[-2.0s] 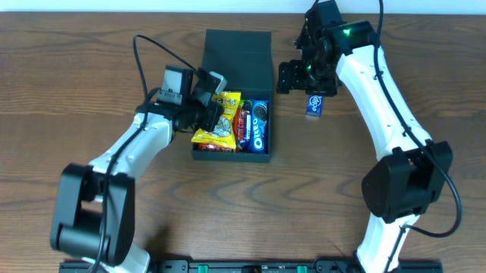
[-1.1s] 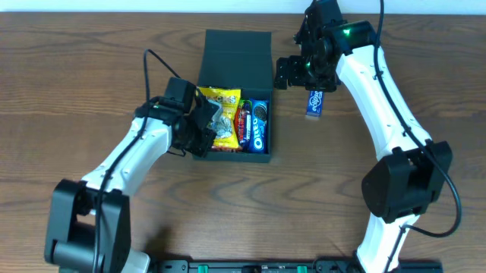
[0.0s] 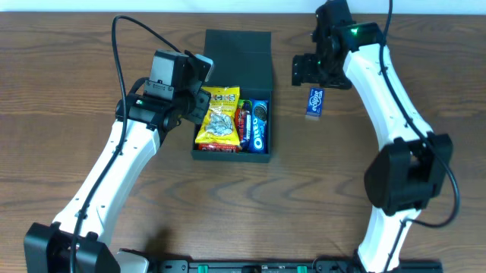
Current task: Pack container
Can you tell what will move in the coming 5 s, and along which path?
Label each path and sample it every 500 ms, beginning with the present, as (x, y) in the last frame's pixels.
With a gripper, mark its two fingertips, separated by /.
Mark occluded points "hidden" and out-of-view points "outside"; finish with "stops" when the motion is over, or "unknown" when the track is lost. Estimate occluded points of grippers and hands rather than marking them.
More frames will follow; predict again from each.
small blue gum pack: (315, 102) (315, 102) (316, 102) (305, 95) (275, 98) (255, 119) stops
left gripper: (205, 107)/(204, 111) (205, 107)/(204, 111) (205, 107)/(204, 111) (195, 102)/(194, 107) (176, 95)/(175, 99) (179, 92)/(178, 97) (196, 93)/(196, 97) (205, 97)/(204, 101) (204, 95)/(203, 99) (201, 83)/(200, 86) (198, 70)/(198, 73)
right gripper: (296, 83)/(342, 86) (301, 99)/(336, 102) (308, 102)/(326, 104) (298, 95)/(314, 96) (267, 95)/(284, 94) (249, 109)/(266, 107) (245, 110)/(259, 108) (235, 120)/(241, 118) (240, 113)/(245, 112) (255, 97)/(258, 97) (270, 81)/(271, 83)

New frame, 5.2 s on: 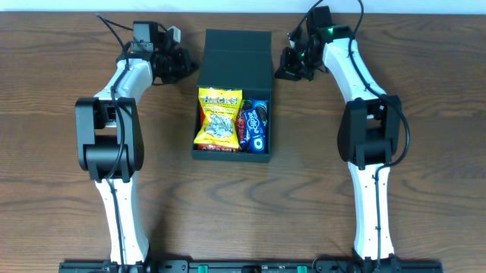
dark green box with hinged lid: (234, 97) (234, 97) (235, 93) (236, 98) (233, 123) stops
left gripper: (197, 65)/(197, 68) (200, 67)/(200, 70) (199, 54)/(199, 57) (190, 44)/(190, 47) (181, 73)/(181, 76) (178, 109)/(177, 112) (178, 147)/(178, 150) (188, 200)/(188, 203) (178, 179)/(178, 182) (167, 158)/(168, 161) (151, 161)/(153, 162)
right gripper: (276, 74)/(276, 77) (273, 70)/(273, 73) (276, 57)/(277, 60) (294, 38)/(295, 42) (311, 41)/(313, 44) (332, 53)/(333, 57) (337, 115)/(338, 119) (322, 224)/(323, 227) (319, 222)/(320, 226) stops

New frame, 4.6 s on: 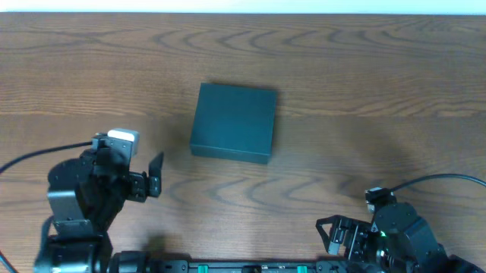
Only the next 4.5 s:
left gripper: (162, 152)/(163, 154) (148, 163)/(150, 164) stops
right gripper: (317, 221)/(317, 224) (317, 221)/(317, 224) (317, 221)/(317, 224) (318, 219)/(318, 223) (319, 215)/(320, 218) (318, 196)/(320, 196) (313, 190)/(316, 190) stops

